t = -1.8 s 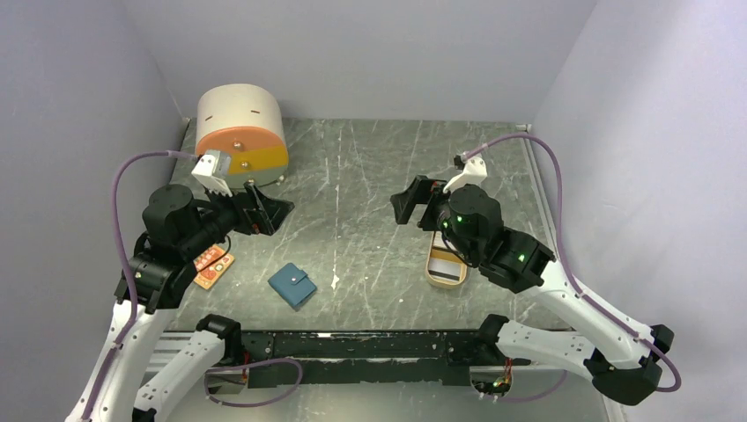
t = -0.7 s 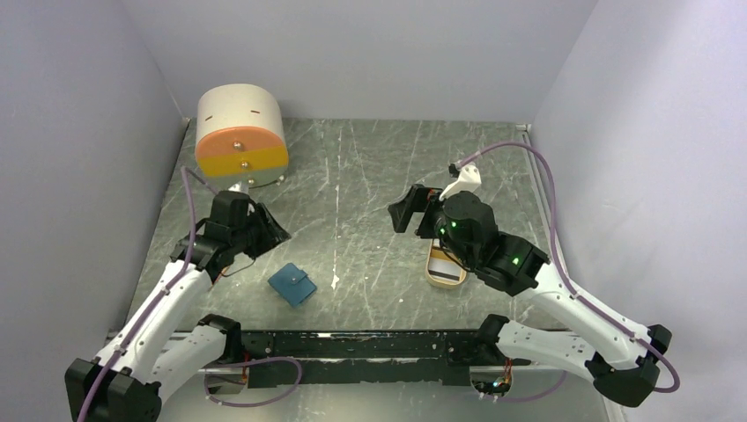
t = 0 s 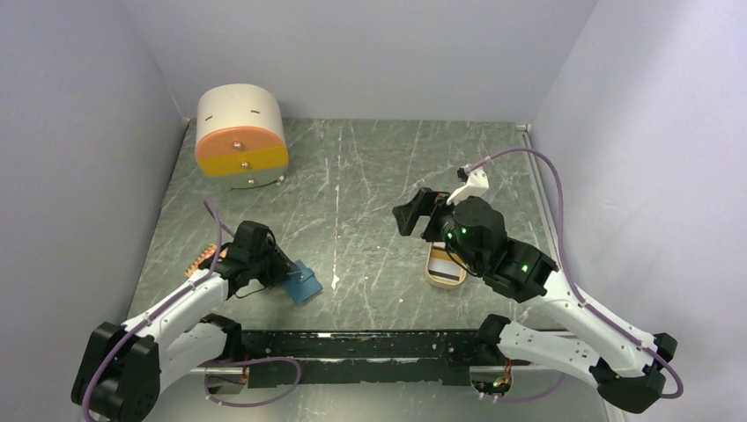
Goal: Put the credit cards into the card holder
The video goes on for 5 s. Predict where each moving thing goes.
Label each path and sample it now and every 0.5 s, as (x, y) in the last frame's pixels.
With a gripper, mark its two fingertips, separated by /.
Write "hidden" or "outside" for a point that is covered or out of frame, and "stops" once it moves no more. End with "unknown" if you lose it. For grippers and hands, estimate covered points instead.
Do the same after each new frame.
blue card holder: (300, 282) (321, 279) (326, 281) (326, 281) (326, 279) (326, 276) (327, 276) (329, 275) stops
robot's left gripper: (290, 276)/(298, 268) (320, 269)/(326, 264) (273, 213)/(287, 206) (217, 226)/(234, 220) (218, 230)/(236, 223) (219, 230)/(237, 224) (220, 230)/(238, 223) (223, 229)/(242, 222) (276, 251)/(290, 245) (300, 266)/(317, 259) (311, 266)/(327, 261)
robot's right gripper: (395, 208)/(429, 210) (369, 233)/(391, 232) (327, 276)/(338, 273) (314, 284)/(324, 280) (323, 280)/(330, 277) (325, 276)/(334, 272) (326, 272)/(336, 267) (331, 269)/(333, 268) (340, 264)/(341, 264) (344, 256)/(344, 256) (337, 256)/(337, 256)

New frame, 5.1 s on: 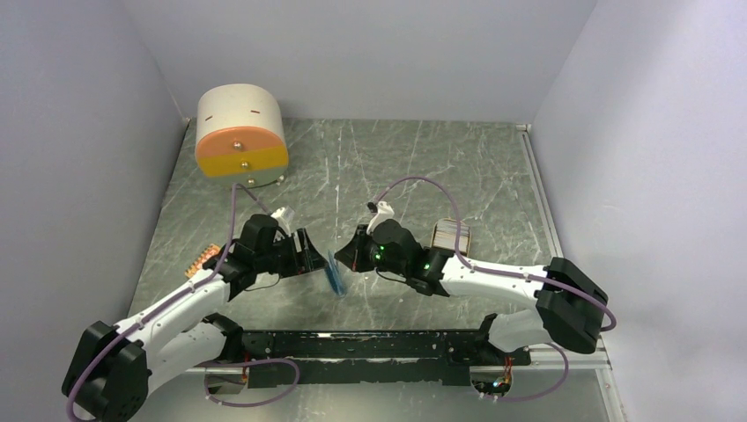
robot's right gripper: (337, 255)/(337, 255) (351, 257)/(351, 257) (348, 258)/(348, 258) (343, 257)/(343, 257) (342, 257)/(343, 257) (359, 268)/(375, 268) (321, 277)/(344, 273) (339, 278)/(363, 277) (339, 278)/(362, 278) (329, 276)/(346, 278) (330, 274)/(338, 275)

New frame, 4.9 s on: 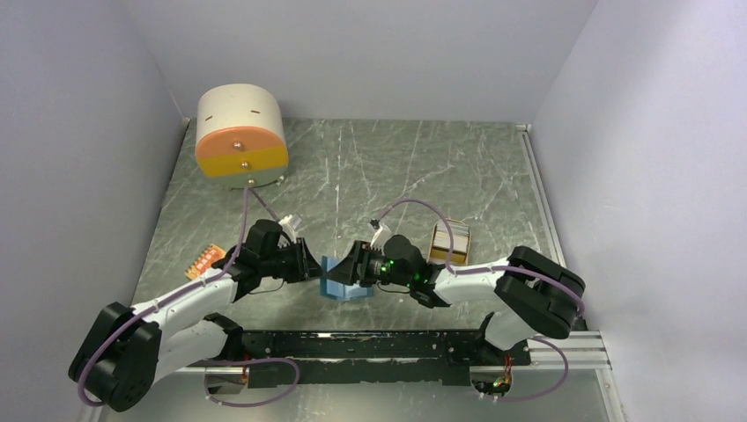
robot's right gripper: (326, 274)/(337, 275) (335, 277)/(338, 278) (332, 280)/(334, 280) (344, 281)/(345, 281) (334, 279)/(335, 279) (344, 268)/(351, 268) (384, 237)/(405, 226) (428, 243)/(451, 219) (437, 258)/(451, 233) (440, 255)/(452, 228) (444, 251)/(452, 232)

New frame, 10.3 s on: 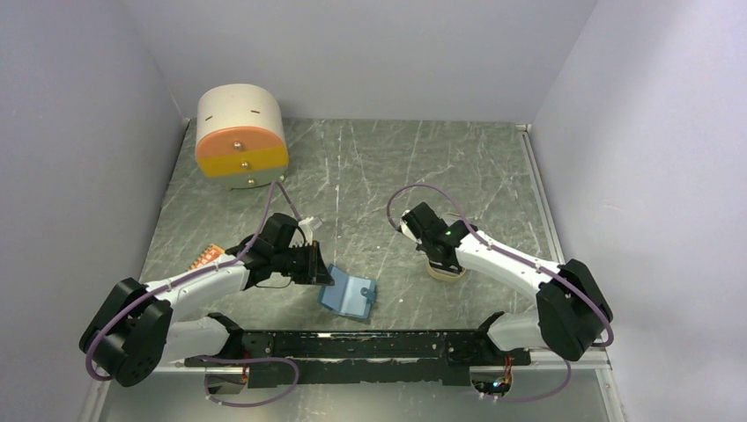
robot's right gripper: (455, 246)/(456, 242) (455, 244)/(457, 241) (452, 242)/(452, 241) (450, 238)/(450, 237) (441, 238)/(442, 235) (437, 244)/(447, 230) (442, 243)/(456, 222) (448, 239)/(457, 224) (450, 236)/(457, 225) (452, 233)/(456, 227) (454, 230)/(455, 228)

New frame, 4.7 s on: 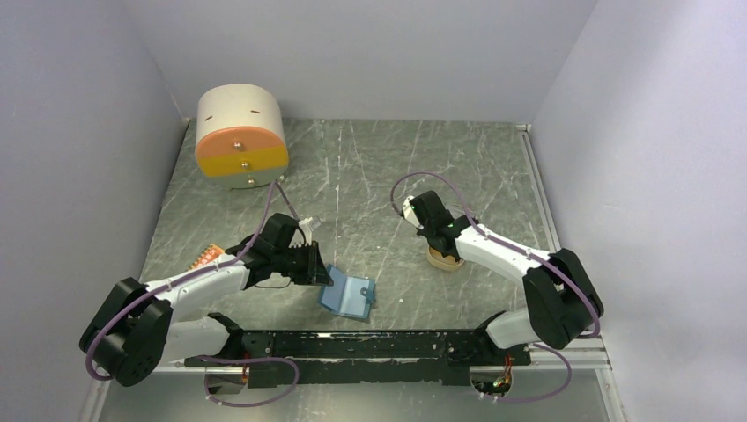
gold credit card: hidden hidden hidden (380, 236) (348, 272) (353, 274) (353, 278) (350, 283) (352, 287) (352, 290) (344, 289)
robot's right gripper: (453, 231)/(456, 226) (449, 232)/(449, 232) (435, 210)/(435, 210) (378, 237)/(378, 237) (346, 272)/(346, 272) (355, 274)/(355, 274) (357, 275)/(357, 275) (354, 279)/(354, 279) (357, 283)/(358, 284) (357, 286)/(358, 286) (346, 287)/(346, 287)

